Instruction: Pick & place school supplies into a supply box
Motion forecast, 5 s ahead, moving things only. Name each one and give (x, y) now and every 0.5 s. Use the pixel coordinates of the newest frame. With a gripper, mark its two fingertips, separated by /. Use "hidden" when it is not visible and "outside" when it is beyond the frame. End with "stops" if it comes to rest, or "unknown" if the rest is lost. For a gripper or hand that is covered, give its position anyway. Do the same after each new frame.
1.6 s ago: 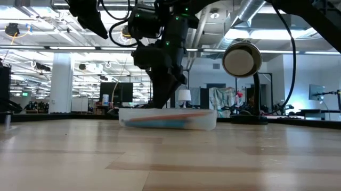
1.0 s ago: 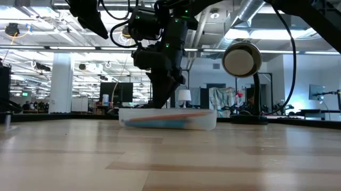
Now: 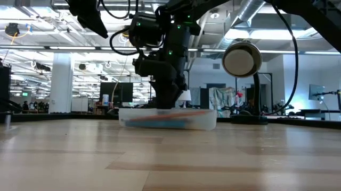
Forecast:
translucent supply box with gray lid: (167, 119) (174, 120) (181, 121) (192, 124) stops
orange pencil: (166, 117) (173, 117) (180, 118) (191, 120) (191, 122) stops
blue marker: (156, 124) (161, 127) (166, 130) (175, 134) (175, 134) (175, 134) (175, 134) (175, 134) (175, 134) (175, 134) (179, 135)
robot's left gripper: (107, 37)/(106, 34) (107, 37)/(106, 34) (108, 37)/(107, 34) (115, 32)/(113, 29) (117, 33)/(115, 30) (130, 59)/(126, 58) (140, 87)/(137, 87) (144, 86)/(142, 87) (147, 102)/(143, 102) (151, 112)/(147, 113) (148, 114)/(143, 114)
robot's right gripper: (160, 117)/(162, 117) (160, 117)/(161, 118) (175, 120)/(176, 121) (188, 122)/(189, 122) (163, 94)/(168, 95) (184, 80)/(197, 85) (216, 98)/(231, 102) (181, 107)/(226, 115) (182, 107)/(228, 115) (182, 153)/(241, 159) (192, 155)/(242, 156)

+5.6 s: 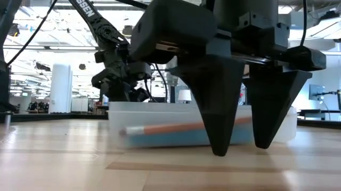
translucent supply box with gray lid: (199, 124) (195, 118) (191, 111) (181, 109) (166, 109) (155, 110) (155, 112) (155, 112) (154, 112) (153, 112) (151, 113)
orange pencil: (199, 125) (202, 126) (205, 127) (198, 127) (185, 126) (175, 125) (175, 125) (175, 125) (174, 125) (172, 125) (170, 125)
blue marker: (190, 137) (194, 138) (198, 139) (191, 138) (177, 134) (166, 132) (166, 132) (166, 132) (165, 132) (163, 132) (161, 132)
robot's left gripper: (138, 117)/(132, 115) (139, 103)/(132, 100) (140, 89)/(131, 85) (141, 75)/(130, 70) (144, 65)/(133, 59) (149, 56)/(137, 50) (153, 66)/(143, 61) (148, 63)/(141, 58) (137, 54)/(131, 49) stops
robot's right gripper: (222, 155)/(259, 149) (228, 153)/(262, 144) (222, 151)/(255, 143) (219, 150)/(249, 141) (207, 146)/(233, 137) (189, 129)/(215, 123) (186, 73)/(210, 75) (156, 75)/(174, 76) (149, 92)/(166, 92) (149, 97)/(167, 98) (147, 98)/(165, 99)

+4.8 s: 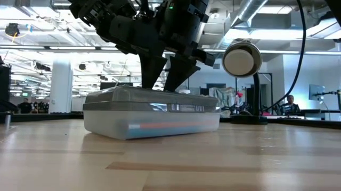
translucent supply box with gray lid: (151, 112) (150, 113) (160, 113) (160, 113) (160, 113) (160, 113) (159, 113) (155, 113) (151, 114) (156, 114) (169, 114)
orange pencil: (170, 125) (168, 125) (180, 127) (180, 127) (180, 127) (180, 127) (181, 127) hidden hidden hidden hidden
blue marker: (161, 132) (159, 132) (170, 133) (170, 133) (170, 133) (170, 133) (172, 133) hidden hidden hidden hidden
robot's left gripper: (137, 52)/(131, 47) (137, 52)/(131, 46) (137, 51)/(131, 46) (116, 70)/(107, 65) (116, 83)/(107, 79) (126, 89)/(119, 85) (122, 107)/(114, 103) (124, 103)/(116, 98) (125, 101)/(117, 96) (129, 100)/(122, 96) (135, 106)/(128, 101)
robot's right gripper: (147, 96)/(165, 98) (147, 103)/(166, 104) (154, 75)/(171, 78) (199, 47)/(215, 54) (209, 81)/(226, 85) (211, 109)/(226, 108) (207, 121)/(220, 118) (214, 126)/(224, 121) (205, 124)/(215, 120) (207, 124)/(216, 119) (215, 112)/(223, 107)

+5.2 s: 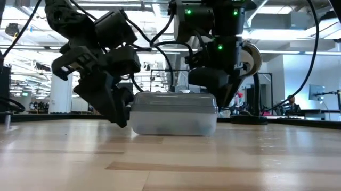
translucent supply box with gray lid: (174, 114) (174, 114) (174, 114) (174, 114) (178, 114) (179, 114) stops
robot's left gripper: (126, 123)/(118, 119) (135, 114)/(132, 111) (144, 109)/(144, 107) (140, 109)/(138, 107) (144, 106)/(142, 102) (144, 104)/(143, 100) (146, 96)/(145, 91) (160, 1)/outside outside outside (107, 11)/(106, 3)
robot's right gripper: (218, 112)/(225, 107) (225, 83)/(229, 80) (240, 67)/(242, 68) (259, 84)/(259, 83) (255, 85)/(256, 84) (254, 86)/(255, 85) (249, 79)/(250, 79) (230, 2)/(232, 13) outside outside outside/(262, 12)

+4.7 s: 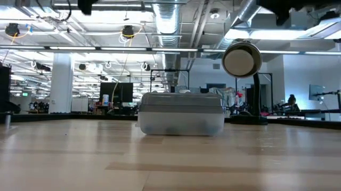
robot's left gripper: outside (99, 8)/outside (89, 16)/(85, 7) (90, 29)/(86, 20) (89, 34)/(84, 25) (90, 47)/(87, 39) (90, 41)/(86, 37) (90, 44)/(86, 39) stops
robot's right gripper: outside/(255, 0) (278, 1)/(272, 13) (272, 19)/(266, 31) (268, 31)/(263, 44) (268, 42)/(263, 53) (263, 46)/(261, 56) (269, 46)/(263, 54) stops

